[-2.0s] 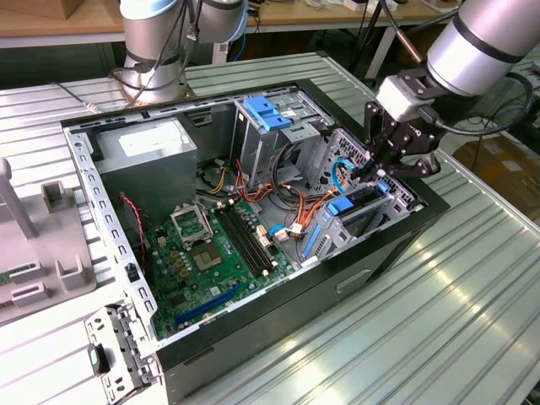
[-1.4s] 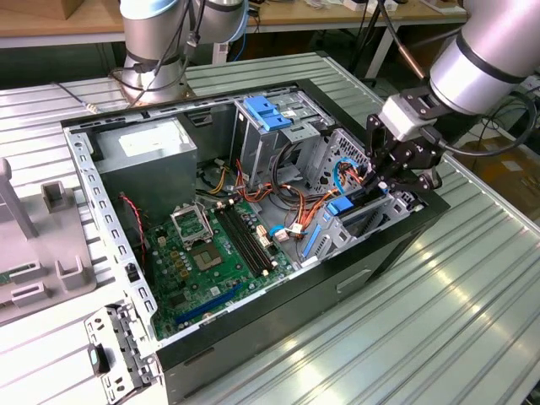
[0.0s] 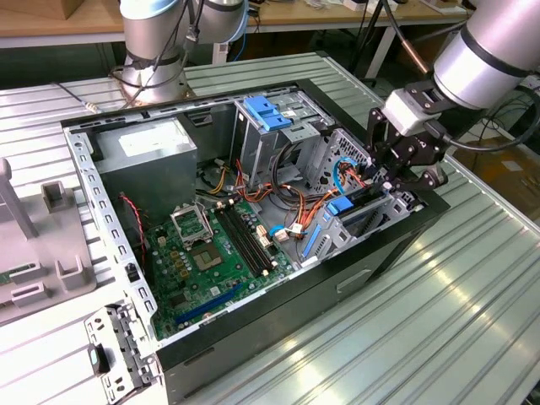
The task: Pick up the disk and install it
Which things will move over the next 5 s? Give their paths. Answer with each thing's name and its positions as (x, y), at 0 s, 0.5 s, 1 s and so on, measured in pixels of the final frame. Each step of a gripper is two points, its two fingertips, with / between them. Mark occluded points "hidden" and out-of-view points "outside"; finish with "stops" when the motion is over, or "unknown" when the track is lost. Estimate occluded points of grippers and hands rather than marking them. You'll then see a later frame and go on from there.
gripper: (368, 179)/(376, 190) (369, 176)/(377, 187) (370, 176)/(375, 183) (372, 180)/(372, 181) (371, 183)/(372, 183) (372, 185)/(372, 185) (373, 185)/(373, 185) (376, 181)/(376, 182) (380, 177)/(381, 177) (387, 170)/(387, 170) (388, 169)/(388, 170)

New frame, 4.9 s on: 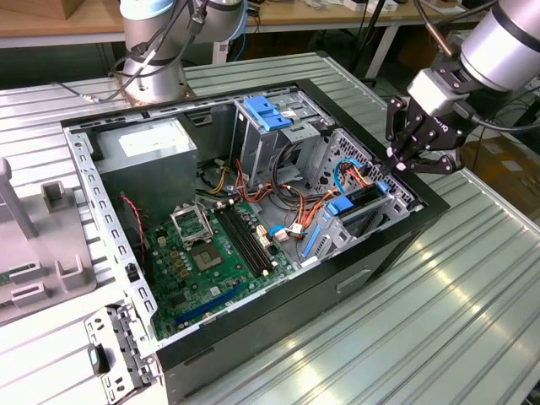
gripper: (387, 169)/(388, 170) (387, 169)/(388, 170) (386, 170)/(387, 170) (384, 170)/(384, 171) (384, 169)/(384, 170) (383, 169)/(384, 170) (377, 160)/(391, 178) (373, 159)/(389, 180) (367, 161)/(382, 183) (364, 165)/(380, 186) (364, 165)/(379, 187)

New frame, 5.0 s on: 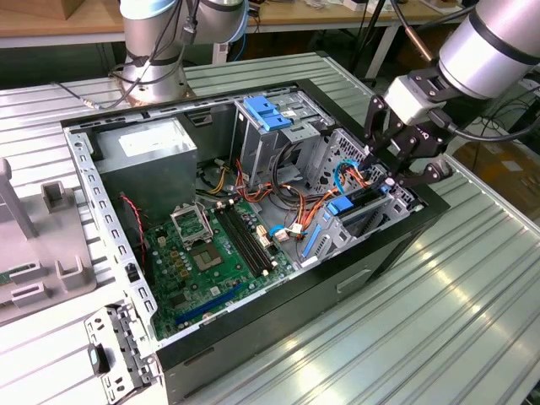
gripper: (364, 165)/(379, 187) (368, 171)/(375, 181) (370, 175)/(372, 178) (370, 175)/(372, 178) (367, 178)/(369, 181) (365, 181)/(367, 185) (364, 183)/(366, 186) (364, 183)/(367, 187) (364, 184)/(367, 188) stops

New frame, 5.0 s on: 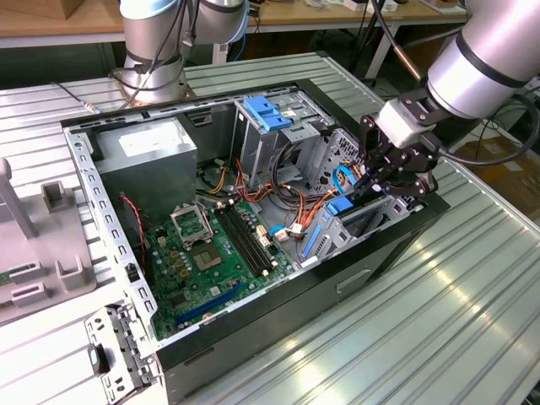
gripper: (362, 188)/(365, 191) (363, 187)/(366, 190) (364, 185)/(367, 189) (364, 187)/(366, 191) (364, 189)/(366, 192) (361, 185)/(369, 196) (362, 179)/(373, 194) (363, 176)/(374, 190) (367, 184)/(367, 184) (364, 189)/(364, 189) (365, 190)/(365, 190)

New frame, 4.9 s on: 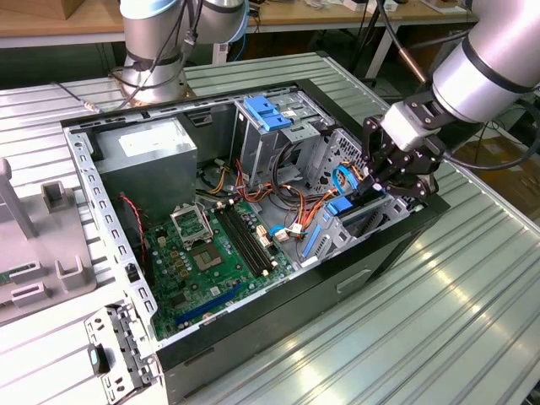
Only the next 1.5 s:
gripper: (365, 190)/(365, 190) (367, 188)/(368, 188) (374, 181)/(375, 182) (380, 176)/(380, 176)

